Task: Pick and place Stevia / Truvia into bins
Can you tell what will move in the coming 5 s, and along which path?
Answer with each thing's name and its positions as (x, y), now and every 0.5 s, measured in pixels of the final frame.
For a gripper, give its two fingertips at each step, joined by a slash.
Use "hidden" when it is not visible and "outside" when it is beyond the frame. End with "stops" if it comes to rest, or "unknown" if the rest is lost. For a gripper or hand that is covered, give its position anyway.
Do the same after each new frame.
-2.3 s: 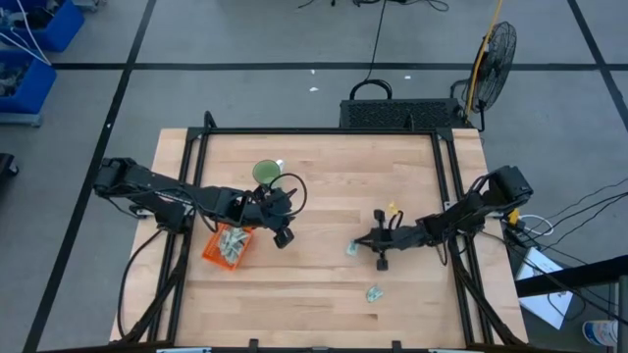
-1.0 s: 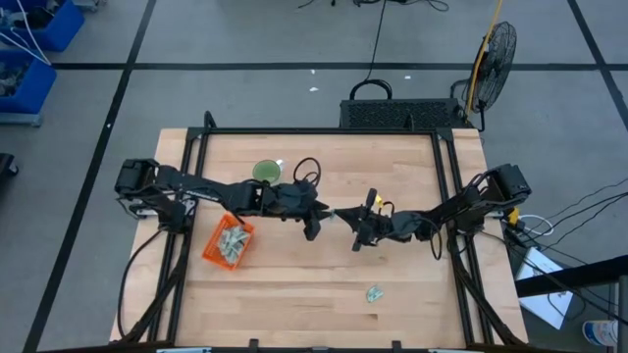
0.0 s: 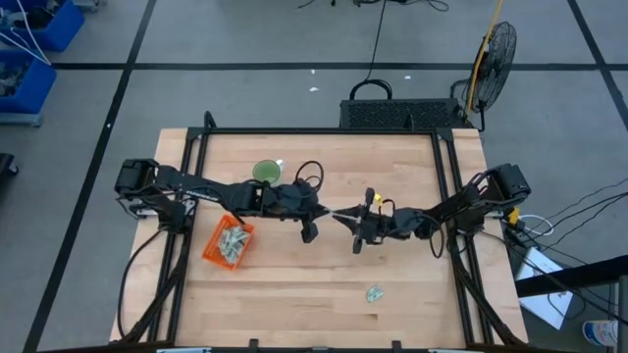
green sweetener packet: (329, 213) hidden hidden hidden hidden hidden hidden hidden hidden (232, 246) (232, 245)
green sweetener packet: (374, 293) (374, 293) (374, 293) (374, 293) hidden hidden hidden hidden hidden (296, 225) hidden
robot's left gripper: (329, 211)/(329, 211) (280, 225)/(281, 225) (224, 252)/(225, 253) (220, 256)/(224, 261) (240, 242)/(244, 248) (269, 225)/(271, 231) (273, 225)/(275, 232) (274, 226)/(276, 232) (284, 229)/(285, 236) (297, 222)/(298, 229) (304, 218)/(305, 234)
robot's right gripper: (333, 215)/(334, 212) (336, 209)/(339, 200) (336, 210)/(339, 201) (336, 210)/(339, 201) (333, 243)/(332, 234) (367, 304)/(364, 295) (371, 302)/(368, 294) (361, 288)/(360, 287) (310, 237)/(311, 236) (301, 225)/(301, 221) (301, 227)/(301, 222)

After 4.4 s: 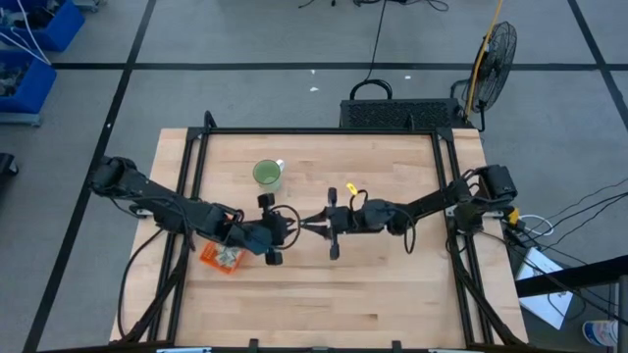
green sweetener packet: (296, 225) hidden hidden (295, 249) (295, 249) (295, 249) (295, 249) (295, 249) hidden hidden hidden
robot's left gripper: (295, 221)/(296, 228) (301, 218)/(302, 231) (310, 223)/(309, 239) (310, 226)/(310, 236) (309, 231)/(309, 231) (307, 231)/(307, 232) (272, 232)/(272, 232) (276, 242)/(277, 245) (297, 236)/(300, 249) stops
robot's right gripper: (301, 225)/(301, 223) (301, 226)/(301, 222) (301, 227)/(301, 223) (301, 227)/(301, 223) (301, 230)/(301, 226) (301, 228)/(301, 224) (304, 234)/(304, 223) (309, 238)/(309, 226) (314, 233)/(314, 221) stops

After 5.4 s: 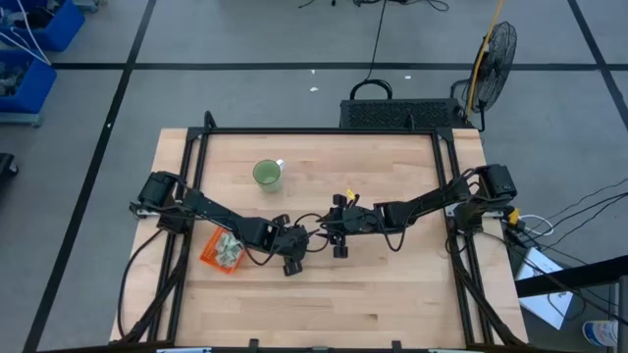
robot's left gripper: (299, 241)/(301, 252) (298, 247)/(298, 248) (262, 234)/(262, 235) (247, 233)/(248, 233) (233, 237)/(235, 240) (232, 236)/(236, 242) (222, 200)/(226, 206) (229, 210)/(228, 218) (218, 205)/(215, 213) (224, 213)/(222, 221) (237, 208)/(235, 215)
robot's right gripper: (316, 233)/(317, 222) (324, 235)/(324, 224) (333, 240)/(333, 229) (334, 239)/(334, 229) (333, 239)/(334, 229) (331, 239)/(332, 228) (354, 221)/(354, 209) (388, 219)/(386, 208) (400, 229)/(396, 217) (406, 227)/(402, 215) (405, 223)/(402, 211)

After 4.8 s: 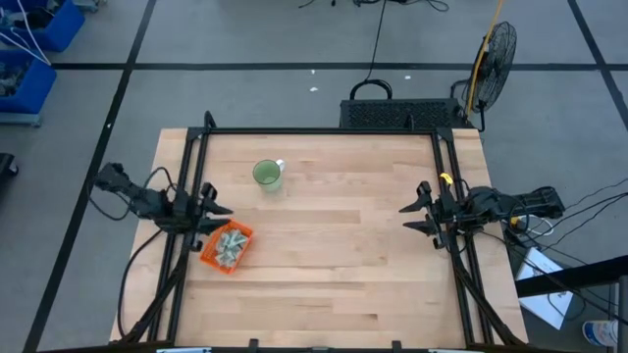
robot's left gripper: (231, 214)/(229, 222) (244, 204)/(243, 211) stops
robot's right gripper: (405, 223)/(402, 212) (402, 219)/(400, 207) (397, 223)/(395, 211) (393, 211)/(393, 200) stops

